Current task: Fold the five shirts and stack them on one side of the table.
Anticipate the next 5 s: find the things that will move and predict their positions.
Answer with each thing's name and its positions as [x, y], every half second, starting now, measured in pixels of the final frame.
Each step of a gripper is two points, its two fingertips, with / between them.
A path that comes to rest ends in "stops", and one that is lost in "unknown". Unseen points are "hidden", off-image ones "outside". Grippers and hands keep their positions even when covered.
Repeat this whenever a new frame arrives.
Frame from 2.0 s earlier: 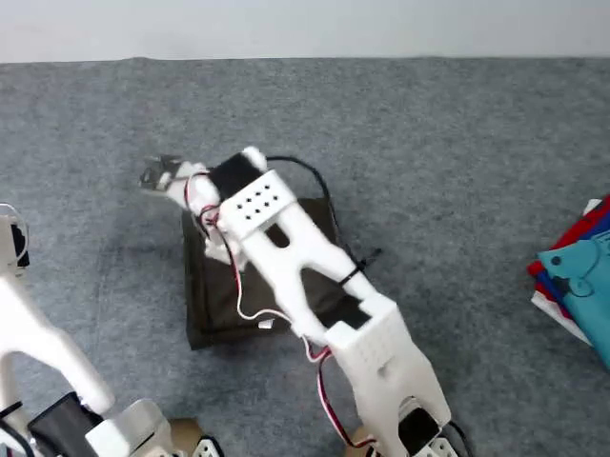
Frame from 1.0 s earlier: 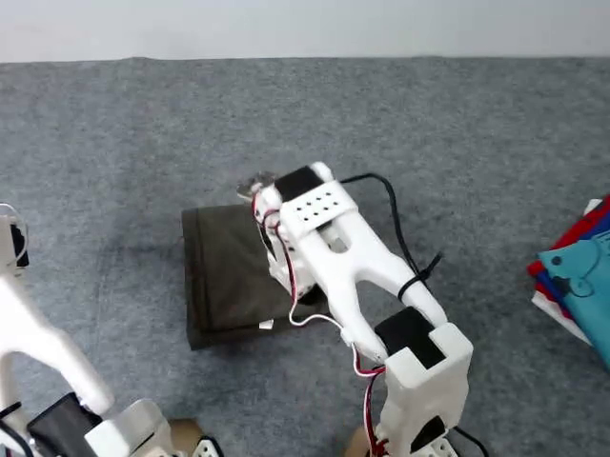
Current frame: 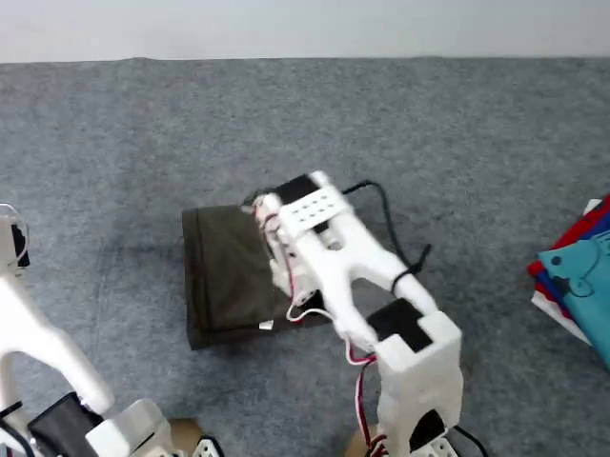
dark olive folded shirt: [264, 270] [264, 270] [264, 270] [264, 270] [264, 270] [264, 270] [264, 270] [264, 270] [263, 270] [282, 263] [329, 249]
right gripper: [315, 310]/[324, 305] [303, 307]/[311, 301] [294, 299]/[302, 292] [286, 306]/[294, 300] [299, 280]/[311, 272] [301, 280]/[324, 270] [302, 281]/[337, 267] [303, 282]/[339, 269] [304, 286]/[325, 278] [325, 278]/[336, 274] [375, 250]/[385, 250]

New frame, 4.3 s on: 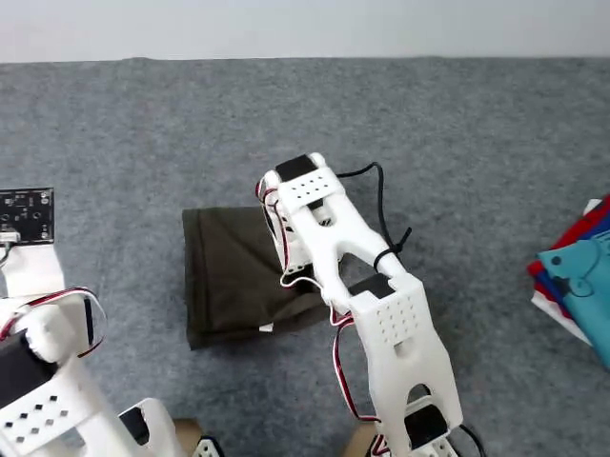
dark olive folded shirt: [263, 269] [310, 255] [357, 240] [404, 225] [404, 225] [404, 225] [404, 225] [405, 225] [405, 226] [414, 223] [435, 216]
right gripper: [305, 288]/[316, 284] [355, 261]/[365, 260] [405, 234]/[414, 236] [455, 207]/[463, 212] [439, 207]/[461, 213] [423, 207]/[458, 213] [406, 210]/[450, 215] [402, 221]/[436, 226] [406, 224]/[426, 228] [417, 221]/[429, 223] [437, 210]/[448, 213]

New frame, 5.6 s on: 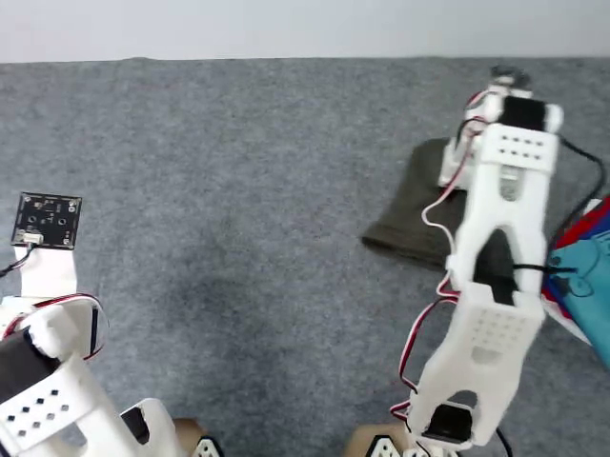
dark olive folded shirt: [461, 208] [524, 193] [569, 221] [605, 250] [608, 273] [606, 272] [608, 273] stops
right gripper: [461, 197]/[472, 200] [521, 184]/[532, 188] outside outside outside outside outside outside outside outside outside

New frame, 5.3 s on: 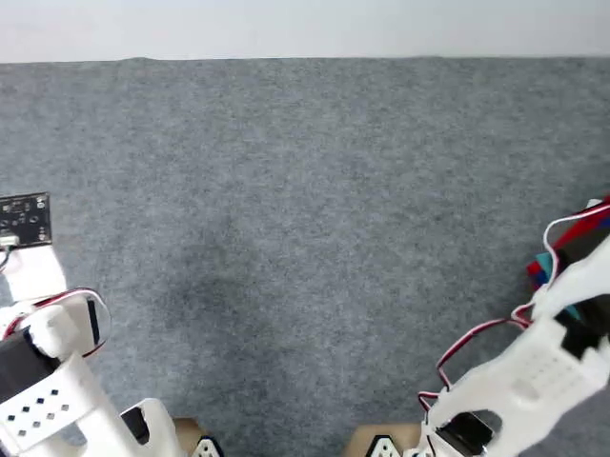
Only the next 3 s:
left gripper: [62, 312]/[73, 309] [101, 320]/[112, 317] [136, 325]/[147, 323] [158, 324]/[168, 323] [176, 326]/[185, 326] [177, 338]/[187, 339] [177, 338]/[187, 339]
right gripper: outside outside [478, 289]/[487, 294] [445, 312]/[455, 315] [419, 333]/[429, 335] [419, 353]/[429, 352] [419, 353]/[429, 352]

